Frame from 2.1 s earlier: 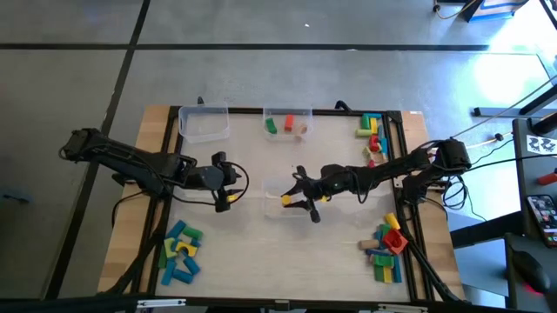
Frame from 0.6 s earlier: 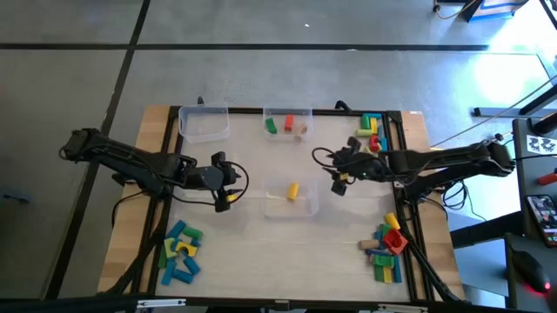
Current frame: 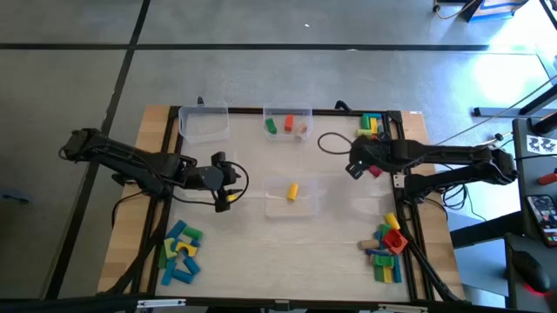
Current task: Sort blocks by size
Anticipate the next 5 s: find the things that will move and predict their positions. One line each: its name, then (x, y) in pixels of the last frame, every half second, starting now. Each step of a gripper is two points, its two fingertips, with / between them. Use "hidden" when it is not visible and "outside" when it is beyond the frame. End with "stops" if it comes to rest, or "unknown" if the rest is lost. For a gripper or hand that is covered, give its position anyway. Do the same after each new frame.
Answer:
robot's right gripper: (356, 155)/(364, 148) (359, 154)/(368, 148) (366, 164)/(378, 157) (363, 170)/(376, 164) (360, 170)/(372, 165) (361, 171)/(368, 167) (368, 171)/(376, 167) (368, 174)/(374, 171) (368, 171)/(371, 170) (358, 162)/(361, 161) (338, 152)/(340, 150)

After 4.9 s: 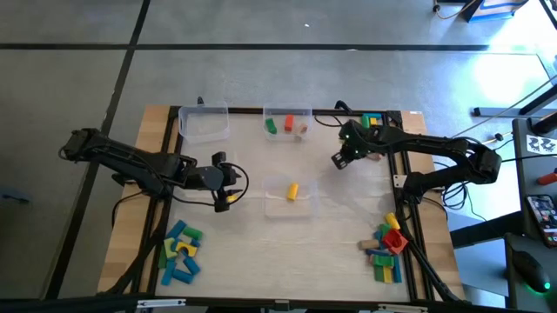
red arch block: hidden hidden (310, 123) (303, 121) (297, 123) (292, 123) stops
robot's right gripper: (341, 154)/(344, 153) (322, 137)/(325, 135) (304, 127)/(306, 125) (298, 125)/(300, 123) (294, 125)/(298, 122) (297, 124)/(303, 118) (330, 122)/(336, 114) (352, 124)/(358, 116) (358, 125)/(365, 117) (360, 135)/(363, 127) (359, 137)/(361, 128)

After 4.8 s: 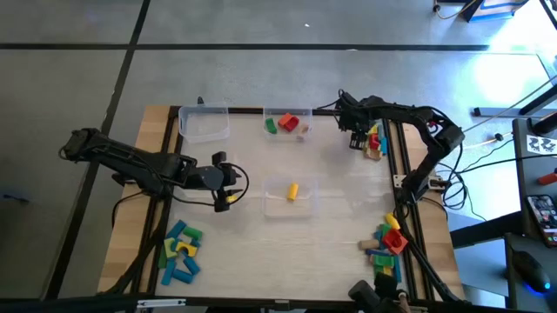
light green cylinder block: hidden hidden hidden hidden hidden (302, 173) (299, 183) (298, 191) hidden hidden hidden
robot's left gripper: (241, 177)/(242, 189) (241, 177)/(242, 189) (241, 177)/(242, 189) (241, 177)/(242, 189) (241, 177)/(242, 189) (241, 177)/(242, 189) (241, 177)/(242, 189) (238, 181)/(239, 193) (236, 188)/(236, 201) (217, 208)/(216, 219) (199, 219)/(197, 231)
robot's right gripper: (360, 137)/(362, 128) (360, 138)/(361, 131) (360, 138)/(361, 132) (351, 134)/(352, 128) (324, 144)/(325, 138) (304, 169)/(303, 162) (297, 192)/(295, 185) (298, 197)/(297, 188) (294, 202)/(294, 186) (282, 221)/(281, 205) (282, 225)/(281, 208)

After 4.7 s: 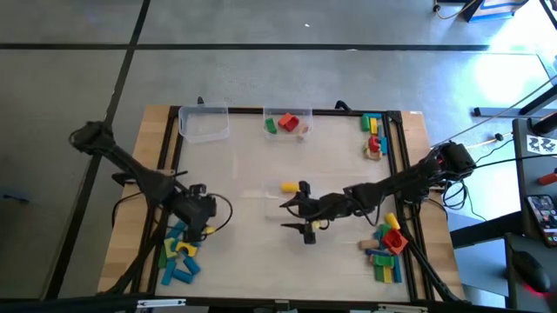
robot's left gripper: (209, 213)/(208, 225) (195, 222)/(193, 234) (192, 227)/(190, 239) (191, 226)/(191, 235) (199, 229)/(198, 236) (232, 209)/(231, 217) (257, 196)/(257, 204) (269, 189)/(270, 196) (270, 187)/(271, 199) (246, 197)/(246, 209) (218, 212)/(218, 225)

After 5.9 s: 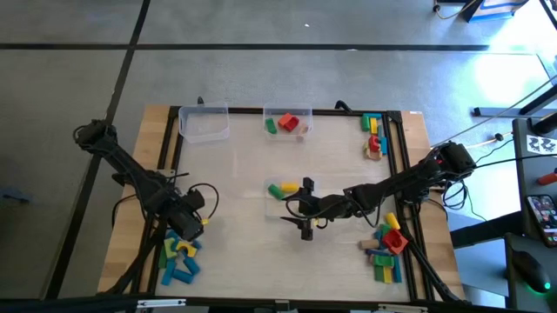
yellow arch block: (185, 249) hidden (185, 249) (185, 249) (186, 249) (192, 245) (214, 223) (242, 188) (260, 155) (269, 131) (273, 125)
robot's left gripper: (190, 213)/(196, 223) (196, 229)/(197, 241) (185, 238)/(184, 250) (188, 241)/(186, 251) (190, 244)/(189, 248) (191, 241)/(190, 243) (215, 216)/(215, 218) (246, 182)/(246, 184) (258, 148)/(258, 150) (269, 128)/(270, 130) (274, 113)/(275, 115)

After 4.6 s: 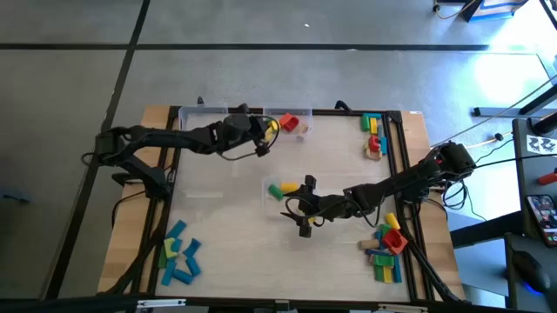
yellow arch block: (271, 127) (274, 125) (278, 122) (281, 120) stops
robot's left gripper: (269, 123)/(270, 125) (275, 112)/(276, 113) (274, 108)/(278, 113) (270, 116)/(274, 125) (253, 146)/(254, 156) (231, 179)/(230, 189) (218, 203)/(217, 214) (207, 223)/(203, 234) (204, 243)/(198, 253) (200, 256)/(193, 265) (195, 260)/(187, 268)

